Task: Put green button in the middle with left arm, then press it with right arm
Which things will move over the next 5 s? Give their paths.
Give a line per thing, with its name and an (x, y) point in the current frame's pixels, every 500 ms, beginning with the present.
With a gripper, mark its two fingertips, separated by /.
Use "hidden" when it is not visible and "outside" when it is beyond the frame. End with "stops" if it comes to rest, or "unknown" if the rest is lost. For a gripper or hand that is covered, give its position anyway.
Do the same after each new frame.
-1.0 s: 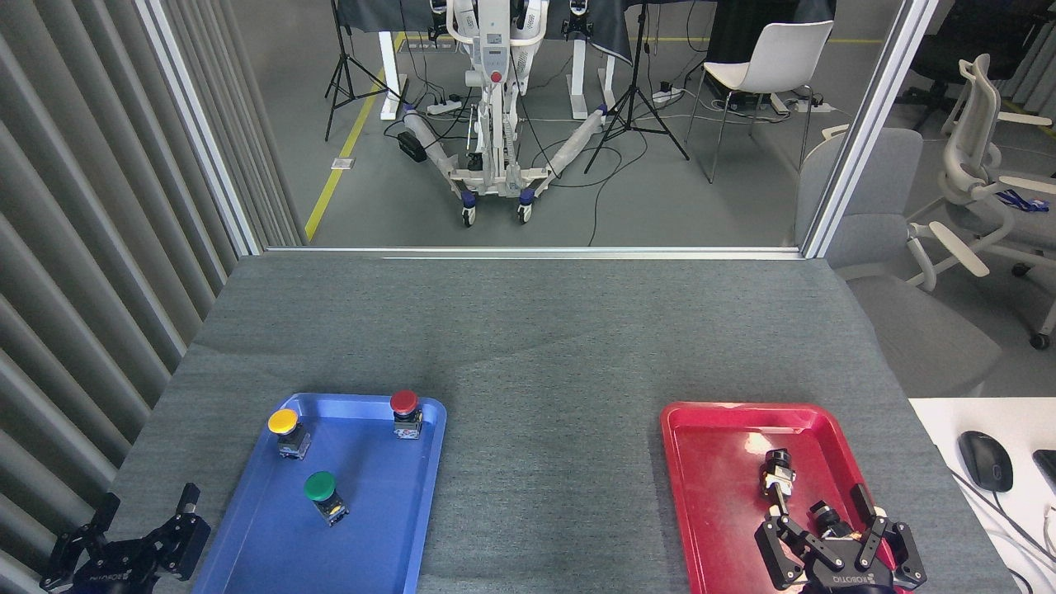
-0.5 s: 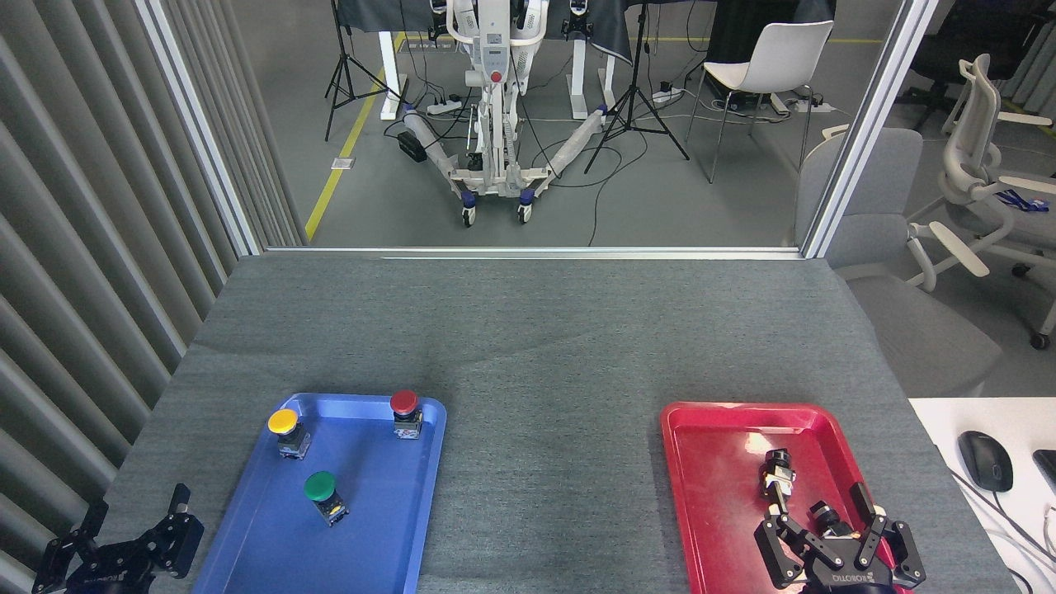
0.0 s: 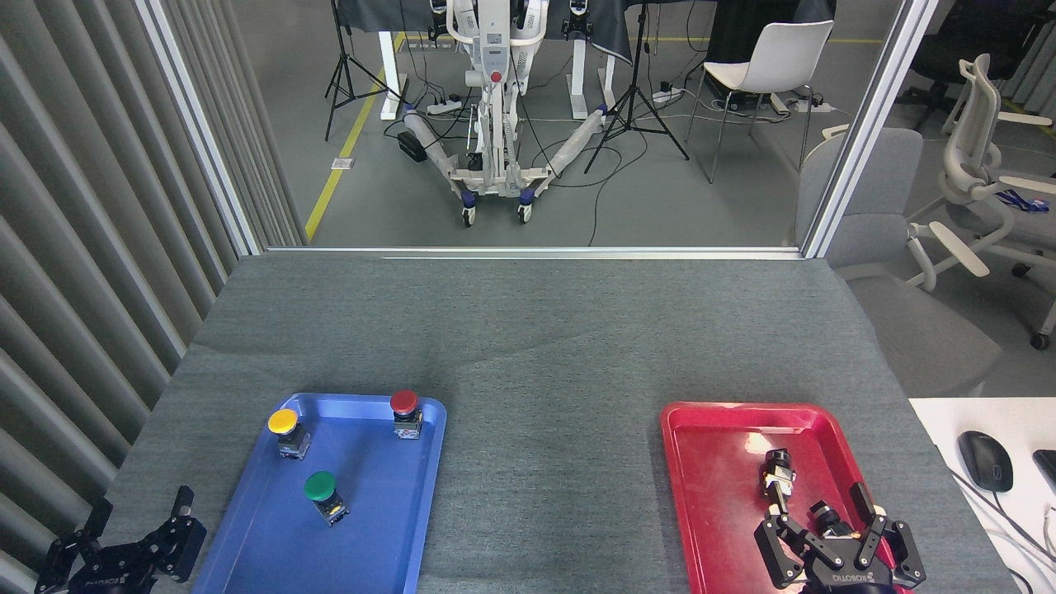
green push button: (325, 497) (325, 497) (325, 497) (325, 497) (325, 497) (325, 497) (325, 497) (317, 493) (399, 465) (538, 455) (577, 483)
robot's left gripper: (103, 495)/(178, 482) (106, 495)/(181, 482) (108, 497)/(183, 484) (149, 494)/(220, 489) (254, 496)/(316, 513) (290, 492)/(348, 510) (292, 487)/(350, 499) (322, 487)/(322, 487) (404, 438)/(404, 438) (552, 449)/(552, 449) (576, 471)/(584, 479)
robot's right gripper: (852, 484)/(775, 485) (842, 476)/(766, 477) (818, 471)/(747, 470) (819, 476)/(746, 474) (782, 481)/(712, 482) (771, 482)/(702, 484) (776, 486)/(706, 487) (767, 491)/(696, 490) (762, 493)/(690, 494) (767, 486)/(694, 489) (758, 485)/(687, 487)

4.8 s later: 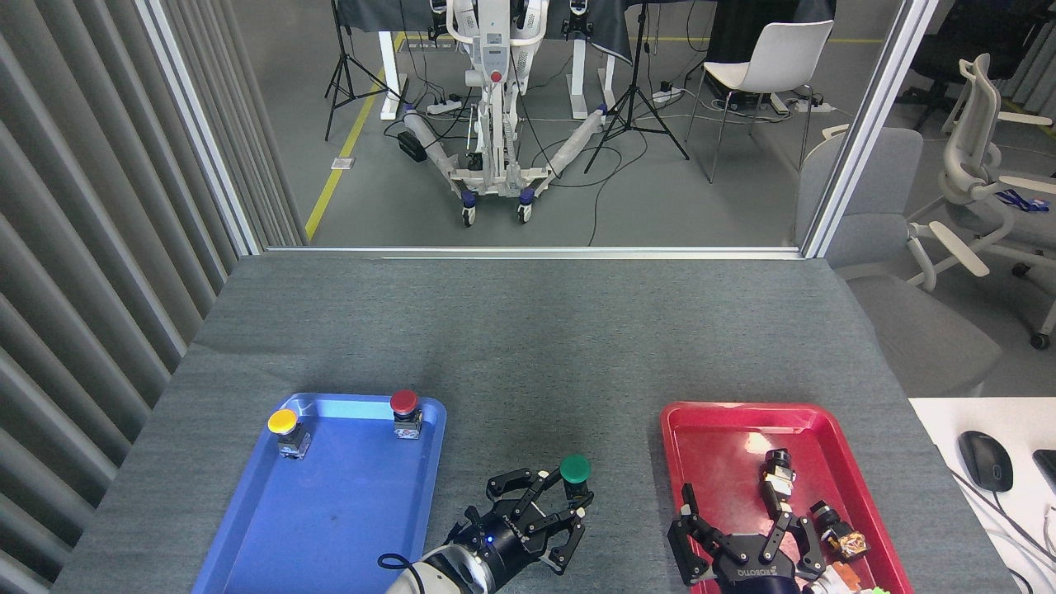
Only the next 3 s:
robot's left gripper: (578, 472)/(578, 472) (553, 460)/(599, 504) (539, 441)/(591, 485) (335, 441)/(404, 449) (215, 464)/(285, 449) (208, 466)/(275, 455) (172, 476)/(244, 459)
robot's right gripper: (762, 485)/(690, 488) (735, 479)/(669, 482) (676, 459)/(651, 461) (602, 457)/(590, 460) (585, 476)/(573, 479) (581, 472)/(568, 475) (659, 435)/(591, 444)

